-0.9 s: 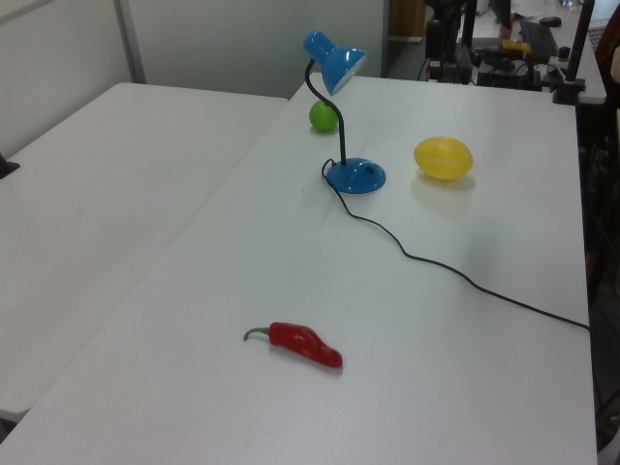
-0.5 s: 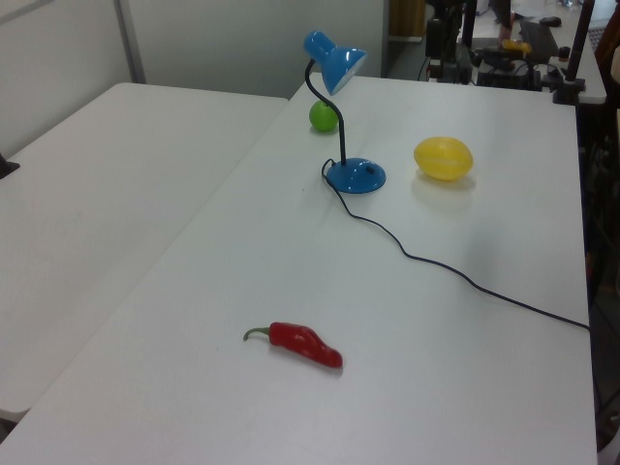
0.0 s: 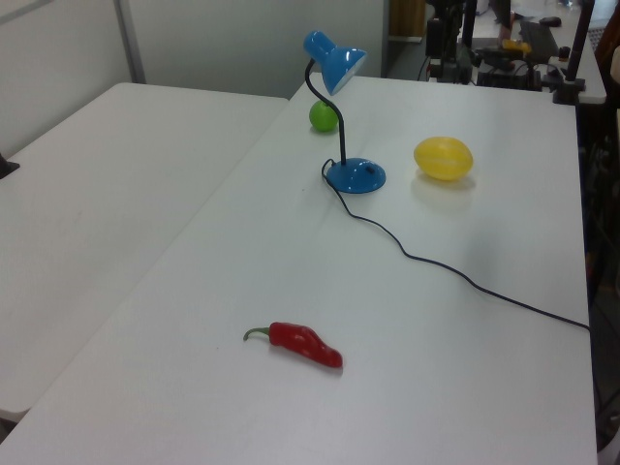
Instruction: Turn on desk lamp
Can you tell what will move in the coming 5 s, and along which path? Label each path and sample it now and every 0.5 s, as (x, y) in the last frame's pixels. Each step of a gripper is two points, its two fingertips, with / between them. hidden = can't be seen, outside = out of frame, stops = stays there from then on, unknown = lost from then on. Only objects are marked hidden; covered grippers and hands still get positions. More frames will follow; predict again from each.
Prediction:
gripper: (449, 57)/(437, 76) (448, 60)/(437, 77) (443, 74)/(442, 75) (431, 87)/(430, 87) (407, 124)/(407, 124) (390, 153)/(390, 153) (374, 161)/(374, 161) (370, 161)/(370, 161) (369, 162)/(368, 162) stops

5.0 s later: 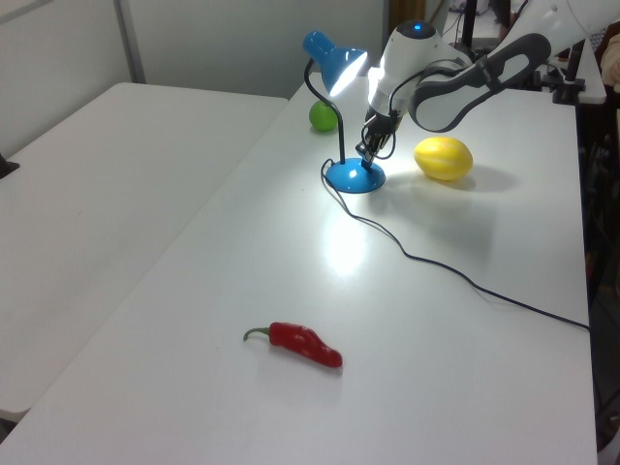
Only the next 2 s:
gripper: (366, 165)/(366, 165) (366, 164)/(365, 164) (386, 159)/(385, 160) (408, 146)/(408, 146) (443, 94)/(443, 95)

